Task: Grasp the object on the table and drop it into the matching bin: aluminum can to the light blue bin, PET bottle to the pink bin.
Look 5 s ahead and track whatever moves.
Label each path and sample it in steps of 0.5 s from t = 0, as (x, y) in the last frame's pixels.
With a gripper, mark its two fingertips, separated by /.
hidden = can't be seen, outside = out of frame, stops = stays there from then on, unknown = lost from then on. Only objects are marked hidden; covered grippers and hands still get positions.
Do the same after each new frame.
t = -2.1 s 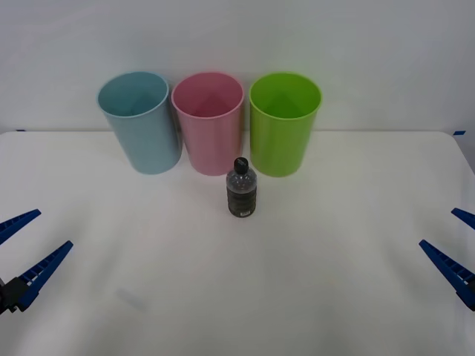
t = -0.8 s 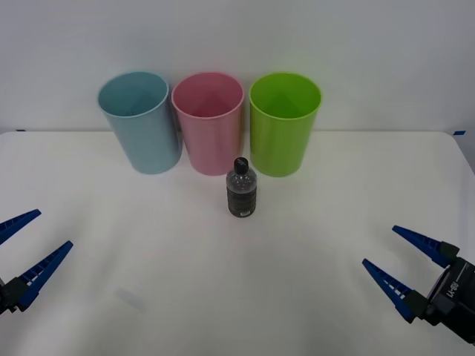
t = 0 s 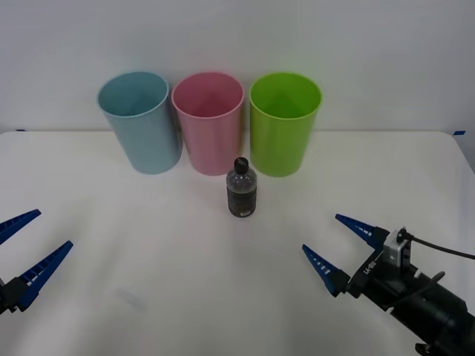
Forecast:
PET bottle with black cap: (241, 189) (241, 189) (241, 189) (241, 189) (241, 189) (241, 189) (243, 189) (245, 188) (247, 187) (251, 171) (257, 123)
robot's right gripper: (308, 245)/(339, 217) (278, 230)/(309, 205) (260, 219)/(293, 195) (244, 207)/(277, 184) (230, 200)/(262, 179) (223, 195)/(255, 174) (220, 195)/(252, 174) (232, 187)/(240, 181) (235, 185)/(242, 180) (238, 169)/(246, 163) (242, 118)/(250, 113)

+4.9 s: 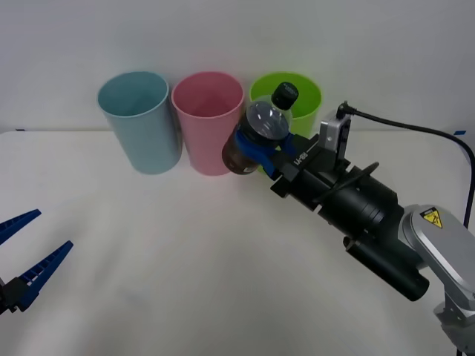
PET bottle with black cap: (258, 131) (256, 67) (222, 42) (202, 39) (200, 43) (210, 124) (216, 132) stops
robot's right gripper: (241, 128)/(249, 123) (240, 61)/(249, 57) (210, 37)/(219, 35) (191, 36)/(200, 34) (181, 41)/(207, 37) (174, 42)/(216, 34) (191, 58)/(234, 45) (235, 108)/(275, 87) (287, 173)/(321, 145) (328, 225)/(362, 192) (358, 265)/(390, 228)

